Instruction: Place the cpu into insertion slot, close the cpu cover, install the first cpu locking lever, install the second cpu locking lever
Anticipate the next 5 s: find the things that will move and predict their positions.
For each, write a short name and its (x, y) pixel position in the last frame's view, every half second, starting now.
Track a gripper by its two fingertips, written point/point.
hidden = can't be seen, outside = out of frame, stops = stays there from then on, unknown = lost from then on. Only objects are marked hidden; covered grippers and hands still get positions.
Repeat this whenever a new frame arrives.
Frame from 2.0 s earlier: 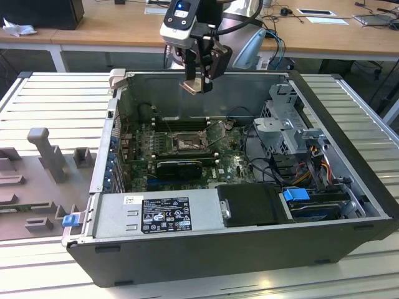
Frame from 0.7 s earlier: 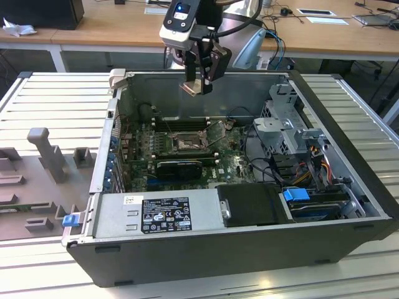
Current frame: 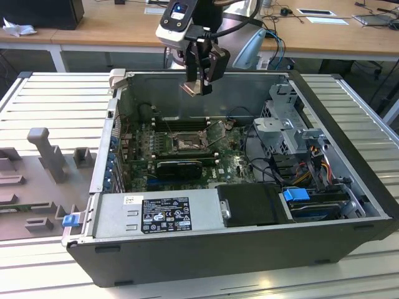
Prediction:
silver cpu chip: (193, 88) (194, 88) (194, 89) (194, 92) (194, 94) (194, 96) (194, 97) (195, 98) stops
gripper: (205, 94)/(193, 83) (205, 95)/(194, 84) (204, 96)/(195, 84) (204, 98)/(195, 86) (204, 102)/(195, 90) (203, 104)/(195, 92) (203, 105)/(195, 92) (203, 105)/(196, 93) stops

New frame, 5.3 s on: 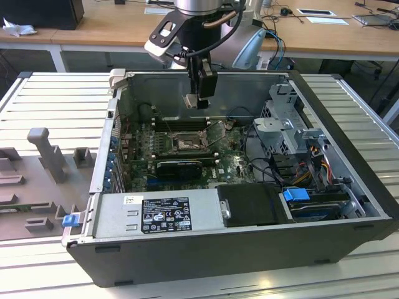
silver cpu chip: (195, 101) (195, 101) (195, 102) (195, 102) (195, 103) (195, 103) (196, 104) (196, 105) (195, 108) (195, 111) (195, 113)
gripper: (202, 109)/(197, 96) (202, 109)/(197, 97) (202, 110)/(197, 97) (202, 111)/(197, 98) (201, 111)/(197, 99) (201, 112)/(198, 99) (201, 112)/(198, 99) (201, 113)/(198, 100) (200, 117)/(197, 104) (200, 120)/(197, 107) (199, 122)/(197, 109)

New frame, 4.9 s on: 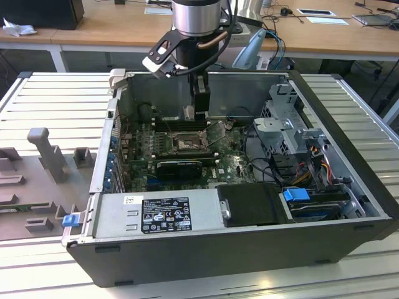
silver cpu chip: (195, 113) (195, 115) (195, 117) (194, 119) (194, 121) (193, 125) (193, 128) (193, 130) (193, 132) (192, 134) (192, 136)
gripper: (199, 121)/(197, 109) (199, 123)/(197, 110) (199, 125)/(197, 112) (199, 127)/(197, 114) (199, 129)/(196, 116) (198, 133)/(196, 120) (197, 137)/(196, 124) (197, 138)/(196, 125) (197, 140)/(195, 127) (196, 143)/(195, 130) (195, 144)/(193, 132)

